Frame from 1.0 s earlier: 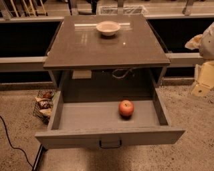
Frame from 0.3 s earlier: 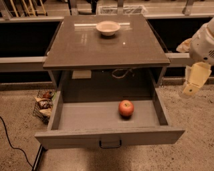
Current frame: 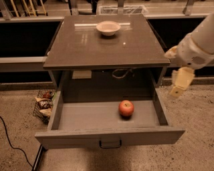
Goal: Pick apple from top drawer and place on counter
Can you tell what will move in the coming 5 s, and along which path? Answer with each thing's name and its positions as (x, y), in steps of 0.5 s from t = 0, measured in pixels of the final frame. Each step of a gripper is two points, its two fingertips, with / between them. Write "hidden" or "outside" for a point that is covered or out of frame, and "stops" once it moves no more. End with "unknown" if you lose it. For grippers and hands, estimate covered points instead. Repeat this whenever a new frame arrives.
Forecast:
red apple: (126, 108) (126, 108) (126, 108) (126, 108) (126, 108) (126, 108) (129, 107) (133, 104) (137, 102) (144, 90) (143, 83)
robot gripper: (169, 98)/(165, 55) (160, 101)/(157, 61) (152, 105)/(150, 66) (138, 113)/(137, 76) (126, 119)/(125, 84) (123, 120)/(122, 92) (124, 118)/(124, 95) (128, 114)/(127, 95) (131, 111)/(131, 95) (138, 100)/(136, 83) (136, 93)/(135, 76)

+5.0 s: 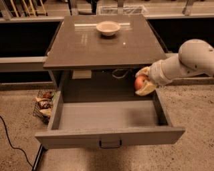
red apple: (143, 83) (143, 74) (142, 64) (138, 54) (133, 43) (130, 41) (129, 44) (129, 44) (129, 43) (129, 43) (127, 43)
robot gripper: (136, 93)/(135, 76) (136, 84)/(135, 66) (135, 74)/(135, 57) (131, 63)/(131, 46) (126, 52)/(127, 35) (123, 49)/(124, 33) (122, 51)/(124, 36) (122, 51)/(124, 37) (122, 50)/(124, 36) (125, 56)/(129, 29) (131, 56)/(137, 22)

